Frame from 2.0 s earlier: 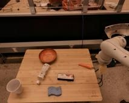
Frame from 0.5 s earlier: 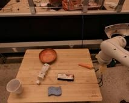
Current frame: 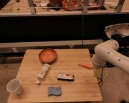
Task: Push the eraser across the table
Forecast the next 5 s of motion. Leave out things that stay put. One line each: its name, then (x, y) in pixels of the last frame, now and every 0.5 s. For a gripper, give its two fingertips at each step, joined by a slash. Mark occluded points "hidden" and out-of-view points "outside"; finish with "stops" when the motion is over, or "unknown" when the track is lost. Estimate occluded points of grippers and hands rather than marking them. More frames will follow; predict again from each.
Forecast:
robot's right gripper: (95, 77)/(90, 62) (91, 80)/(86, 65) (89, 82)/(83, 67) (87, 83)/(81, 69) (85, 84)/(79, 70) (84, 85)/(78, 71) (83, 86)/(77, 72) (82, 87)/(76, 73) (81, 87)/(75, 74) (78, 84)/(75, 79) (75, 81)/(75, 81)

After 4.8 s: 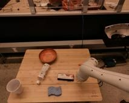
robot's right gripper: (76, 82)/(76, 81) (72, 81)/(72, 80) (68, 80)/(68, 79) (67, 80)/(66, 79) (67, 79)/(66, 79) (66, 78)/(65, 78) (66, 77)/(66, 76) (66, 74)/(66, 74) (66, 73)/(66, 72) (66, 73)/(65, 73) (64, 75)/(64, 75)

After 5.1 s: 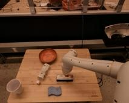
black and white whiteboard eraser: (65, 78) (64, 79) (64, 79) (63, 80) (63, 80) (63, 81) (63, 81) (62, 81) (62, 81) (61, 82) (61, 82)
robot's right gripper: (64, 75)/(64, 75) (64, 76)/(63, 76) (63, 76)/(63, 76) (62, 77)/(62, 77) (62, 78)/(61, 77) (61, 78)/(61, 78) (61, 78)/(61, 78) (61, 78)/(60, 78) (60, 79)/(59, 78) stops

